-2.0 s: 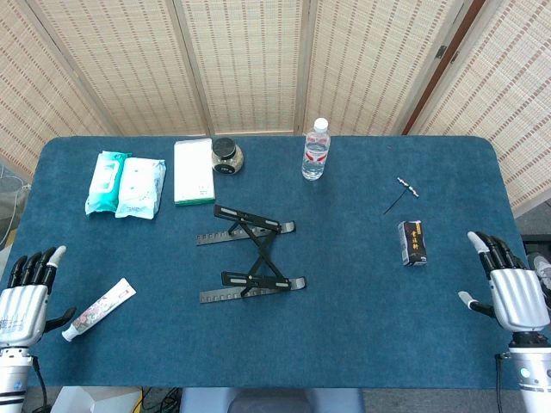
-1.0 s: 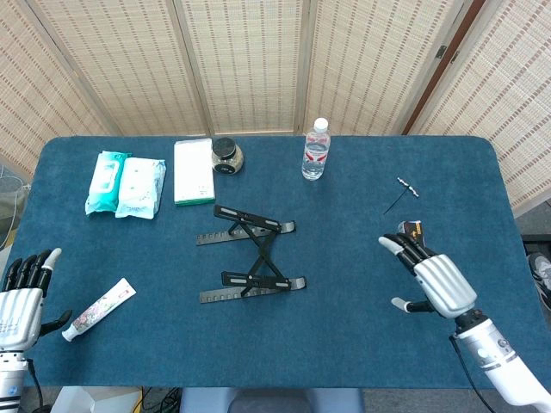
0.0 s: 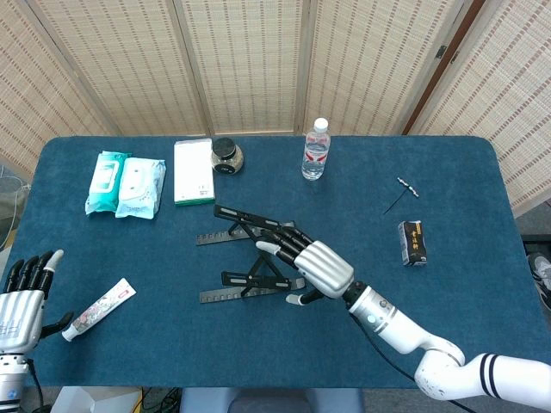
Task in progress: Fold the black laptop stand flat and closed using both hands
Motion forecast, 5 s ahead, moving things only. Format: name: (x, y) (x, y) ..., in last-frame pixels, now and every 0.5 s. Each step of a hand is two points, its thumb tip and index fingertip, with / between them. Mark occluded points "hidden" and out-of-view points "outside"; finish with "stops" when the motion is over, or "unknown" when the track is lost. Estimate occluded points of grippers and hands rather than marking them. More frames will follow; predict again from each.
black folding laptop stand: (251, 254) (251, 254) (251, 253) (252, 249) (262, 243) (272, 243) stops
left hand: (71, 314)/(61, 251) (71, 314)/(61, 251) (69, 315)/(59, 252) (71, 317)/(60, 253) (76, 316)/(68, 253) (81, 315)/(75, 253) (83, 316)/(77, 254) (80, 317)/(73, 255) stops
right hand: (288, 299)/(257, 244) (261, 297)/(228, 245) (243, 292)/(212, 241) (244, 278)/(217, 234) (276, 264)/(257, 220) (311, 258)/(299, 212) (312, 267)/(299, 221) (288, 291)/(263, 250) (277, 310)/(247, 273) (276, 305)/(250, 270) (282, 305)/(258, 269)

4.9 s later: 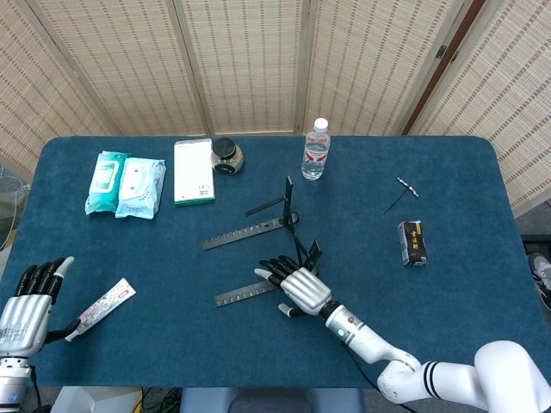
black folding laptop stand: (271, 245) (280, 248) (297, 249) (304, 248) stops
left hand: (79, 320)/(72, 258) (82, 319)/(76, 257) (82, 319)/(76, 257) (81, 320)/(75, 257) (78, 319)/(72, 257) (74, 321)/(67, 258) (71, 323)/(63, 260) (70, 324)/(61, 261) (68, 324)/(58, 261) (67, 324)/(57, 262) (70, 324)/(62, 261)
right hand: (280, 306)/(256, 271) (291, 298)/(268, 262) (313, 285)/(289, 249) (325, 276)/(303, 240) (322, 280)/(298, 243) (287, 282)/(262, 244) (264, 273)/(242, 233) (271, 264)/(253, 226) (273, 257)/(258, 219) (265, 268)/(246, 227) (289, 274)/(268, 221)

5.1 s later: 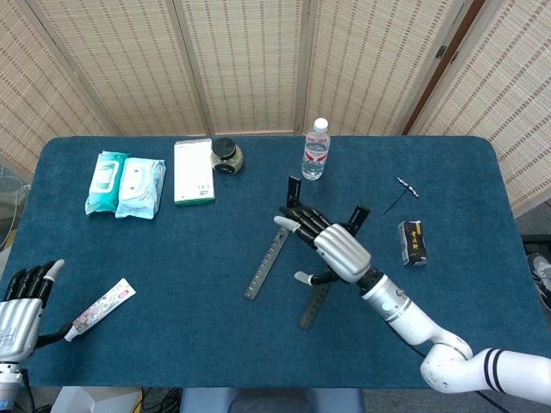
black folding laptop stand: (307, 247) (307, 247) (306, 248) (302, 254) (297, 261) (294, 264) (294, 264) (294, 264) (292, 264) (286, 263) (278, 264)
left hand: (71, 324)/(63, 261) (76, 324)/(69, 261) (79, 324)/(72, 261) (80, 323)/(74, 260) (87, 316)/(85, 253) (106, 299)/(114, 237) (145, 278)/(158, 219) (176, 266)/(192, 211) (194, 263)/(211, 210) (206, 267)/(223, 214) (212, 271)/(228, 219)
right hand: (295, 275)/(275, 219) (351, 264)/(344, 197) (362, 268)/(357, 202) (348, 291)/(334, 226) (347, 314)/(324, 252) (358, 302)/(328, 249) (356, 273)/(324, 227) (340, 262)/(310, 219) (334, 258)/(303, 215) (326, 255)/(294, 213) (317, 254)/(284, 212)

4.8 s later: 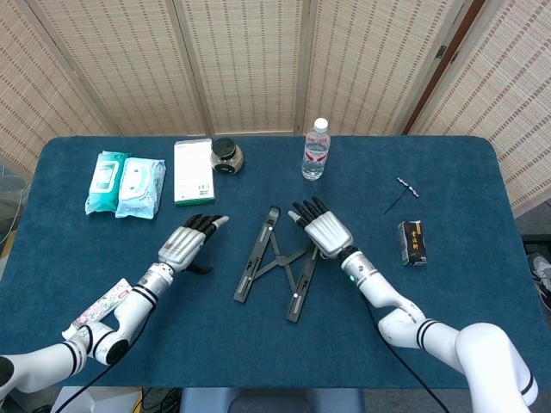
black folding laptop stand: (282, 263) (272, 264) (263, 266) (258, 270) (255, 276) (254, 281) (255, 284) stops
left hand: (211, 269)/(227, 218) (214, 273)/(229, 222) (217, 277)/(232, 225) (222, 281)/(238, 229) (226, 282)/(242, 231) (232, 286)/(248, 235) (238, 291)/(256, 241) (227, 285)/(245, 234) (191, 273)/(203, 218) (165, 270)/(169, 212) (158, 271)/(160, 213)
right hand: (321, 254)/(288, 212) (311, 254)/(278, 212) (302, 254)/(268, 213) (294, 255)/(261, 215) (287, 256)/(254, 216) (278, 257)/(245, 216) (271, 260)/(239, 219) (272, 262)/(239, 222) (282, 280)/(238, 246) (289, 303)/(236, 283) (284, 309)/(231, 298)

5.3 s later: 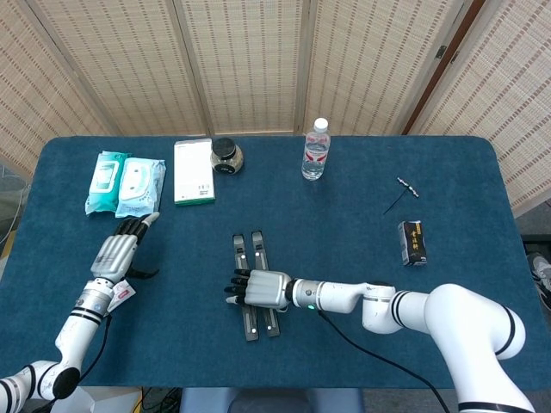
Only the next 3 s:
left hand: (158, 271)/(158, 213) (159, 271)/(160, 214) (160, 272)/(162, 214) (160, 271)/(162, 214) (152, 265)/(152, 207) (106, 273)/(95, 214) (80, 298)/(61, 238)
right hand: (277, 309)/(226, 299) (269, 306)/(223, 297) (266, 303)/(223, 293) (271, 294)/(233, 280) (312, 261)/(276, 226) (412, 257)/(401, 207) (455, 281)/(456, 227)

